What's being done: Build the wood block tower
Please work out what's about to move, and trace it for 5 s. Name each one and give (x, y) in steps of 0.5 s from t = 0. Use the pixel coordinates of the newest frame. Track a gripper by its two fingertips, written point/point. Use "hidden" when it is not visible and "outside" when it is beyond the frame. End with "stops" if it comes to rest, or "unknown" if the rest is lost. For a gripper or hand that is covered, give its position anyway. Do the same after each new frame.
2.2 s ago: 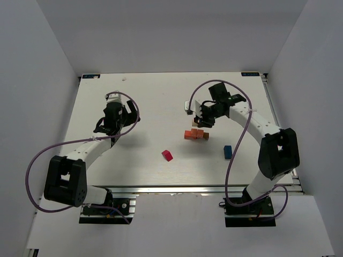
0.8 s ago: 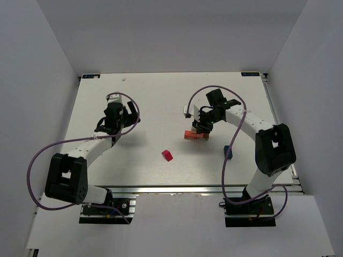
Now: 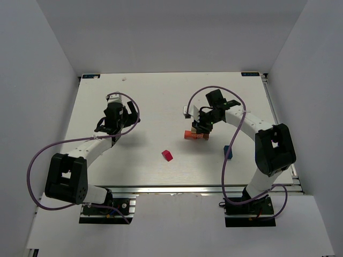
blue block: (228, 152) (228, 152) (228, 152) (228, 152) (228, 152) (228, 152) (228, 152) (228, 152) (229, 152) (229, 152) (226, 141)
right gripper: (193, 125)/(197, 133) (193, 125)/(197, 133) (192, 126)/(197, 133) (192, 127)/(197, 134) (192, 126)/(201, 135) (193, 115)/(206, 125) (213, 101)/(226, 104) (225, 128)/(236, 129) (227, 143)/(236, 144) (226, 146)/(234, 149) (222, 138)/(227, 143)

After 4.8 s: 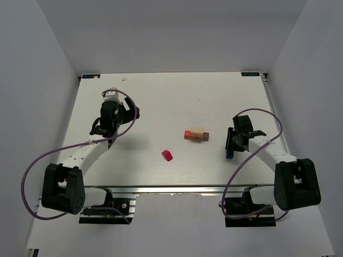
blue block: (229, 152) (221, 124) hidden hidden hidden hidden hidden hidden hidden hidden hidden
right gripper: (226, 149)/(232, 152) (215, 121)/(219, 129) (189, 107)/(194, 114) (184, 114)/(191, 123) (185, 117)/(192, 126) (185, 118)/(192, 127) (185, 120)/(192, 128) (185, 121)/(192, 130) stops

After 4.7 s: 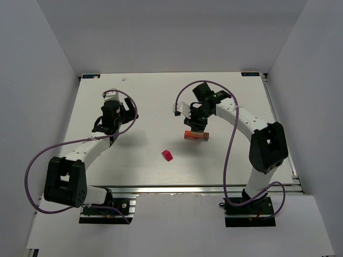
right gripper: (185, 122)/(192, 131) (184, 122)/(192, 131) (184, 122)/(192, 131) (184, 123)/(192, 131) (185, 123)/(192, 131) (185, 123)/(192, 131) (185, 123)/(192, 131) (185, 123)/(192, 131) (185, 124)/(193, 132) (183, 123)/(196, 131) (174, 109)/(192, 119)

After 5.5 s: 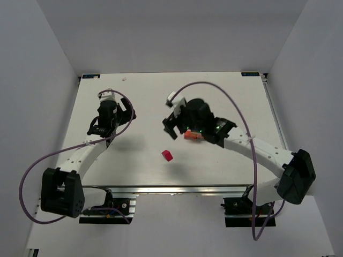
red triangular block: (167, 155) (167, 155) hidden hidden hidden (180, 88) (192, 101) (195, 115) (196, 122) (198, 125) (198, 125)
left gripper: (123, 99)/(136, 117) (119, 104)/(133, 123) (117, 107)/(132, 125) (117, 107)/(132, 126) (117, 108)/(132, 126) (116, 107)/(131, 125) (119, 104)/(132, 122) (123, 104)/(134, 123) stops
right gripper: (164, 123)/(175, 138) (165, 150)/(174, 150) (164, 156)/(172, 159) (163, 156)/(170, 161) (163, 154)/(169, 160) (176, 103)/(184, 113) (190, 99)/(197, 108) (192, 110)/(198, 118) (191, 114)/(198, 124) (192, 118)/(199, 127) (192, 117)/(199, 127)

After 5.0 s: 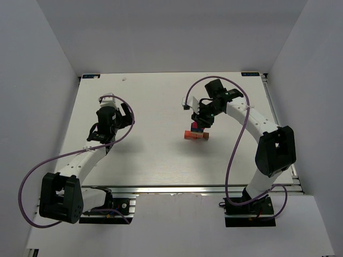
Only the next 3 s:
left gripper: (123, 103)/(134, 123) (123, 104)/(134, 123) (123, 104)/(135, 123) (123, 104)/(135, 123) (124, 101)/(135, 120) (124, 97)/(136, 116) (123, 95)/(136, 113)
right gripper: (192, 117)/(199, 127) (192, 116)/(199, 127) (191, 117)/(198, 127) (191, 119)/(201, 129) (190, 107)/(204, 119) (211, 112)/(224, 120) (234, 126)/(244, 131)

